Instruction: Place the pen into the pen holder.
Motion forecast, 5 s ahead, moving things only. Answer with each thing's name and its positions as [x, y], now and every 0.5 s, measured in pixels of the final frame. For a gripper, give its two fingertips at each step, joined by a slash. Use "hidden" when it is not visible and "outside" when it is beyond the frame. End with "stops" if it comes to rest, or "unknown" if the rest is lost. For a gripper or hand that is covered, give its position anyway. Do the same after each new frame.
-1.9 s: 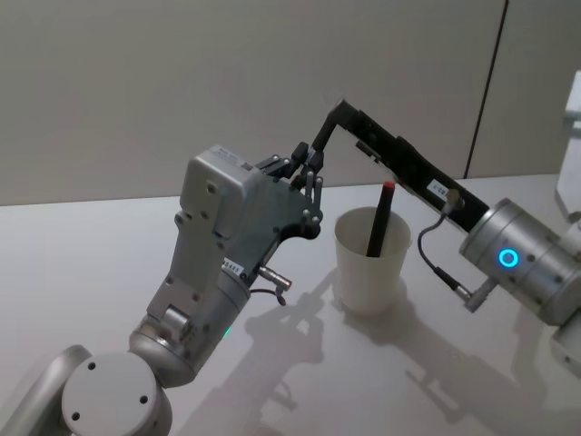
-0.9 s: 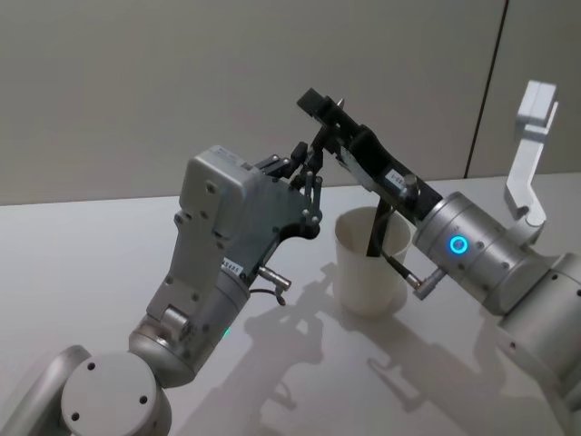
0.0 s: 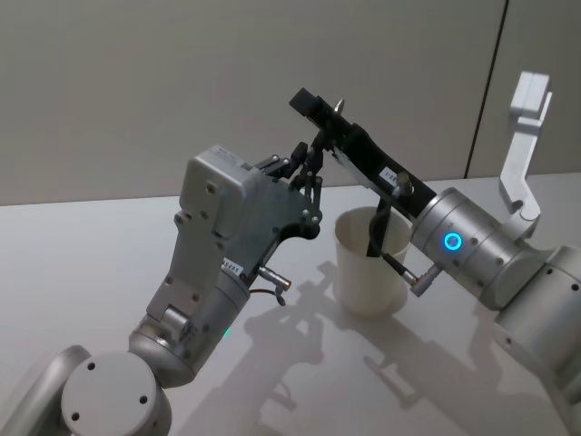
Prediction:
robot's left gripper: [304, 152]/[314, 157] [304, 152]/[314, 157] [304, 152]/[314, 157] [304, 152]/[314, 157] [304, 152]/[314, 157] [304, 152]/[314, 157] [304, 152]/[314, 157] [304, 152]/[314, 157] [304, 152]/[314, 157] [297, 145]/[324, 159] [282, 136]/[341, 167]
robot's right gripper: [299, 95]/[324, 129] [303, 100]/[328, 133] [298, 99]/[322, 134] [296, 106]/[321, 139] [299, 103]/[322, 137] [300, 101]/[324, 135] [304, 106]/[320, 129] [312, 115]/[317, 123] [314, 117]/[317, 122] [314, 117]/[317, 122] [318, 112]/[321, 117]

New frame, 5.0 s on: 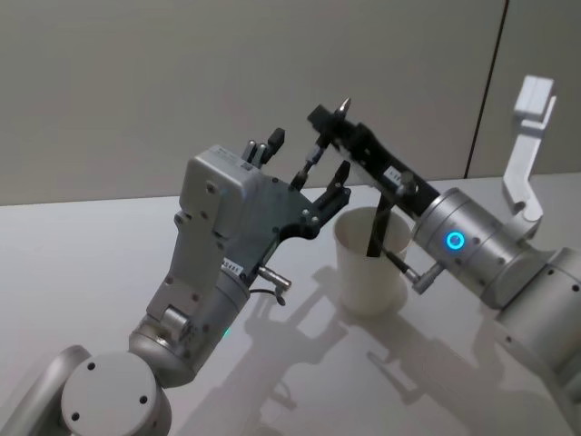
black pen with silver tip: [309, 163] [385, 120] [462, 89] [506, 83] [495, 88] [485, 94] [409, 146] [376, 161] [372, 202] [371, 232] [366, 235]
robot's left gripper: [282, 136]/[341, 167] [276, 134]/[346, 170] [270, 135]/[339, 171] [206, 133]/[277, 166] [116, 128]/[192, 158] [62, 122]/[144, 151] [46, 121]/[129, 149] [41, 120]/[125, 149] stops
robot's right gripper: [318, 112]/[321, 117] [395, 57]/[398, 63] [489, 32]/[492, 38] [560, 14]/[566, 19] [558, 7]/[568, 9] [488, 42]/[500, 41] [400, 104]/[410, 101] [361, 119]/[371, 115] [363, 134]/[373, 130] [354, 141]/[388, 129] [370, 133]/[437, 112]

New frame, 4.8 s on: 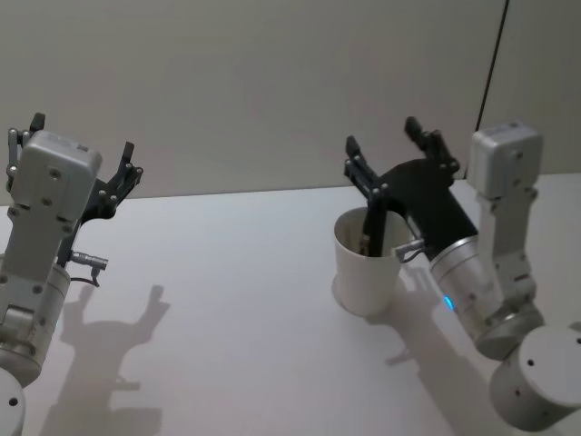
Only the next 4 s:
robot's left gripper: [40, 120]/[123, 148] [40, 120]/[123, 148] [79, 128]/[156, 156] [170, 143]/[235, 172] [235, 152]/[294, 182] [241, 153]/[299, 183] stops
robot's right gripper: [352, 140]/[407, 121] [428, 119]/[503, 103] [545, 101]/outside outside [579, 97]/outside [579, 97]/outside [533, 127]/outside [477, 171]/[545, 156] [447, 201]/[509, 182]

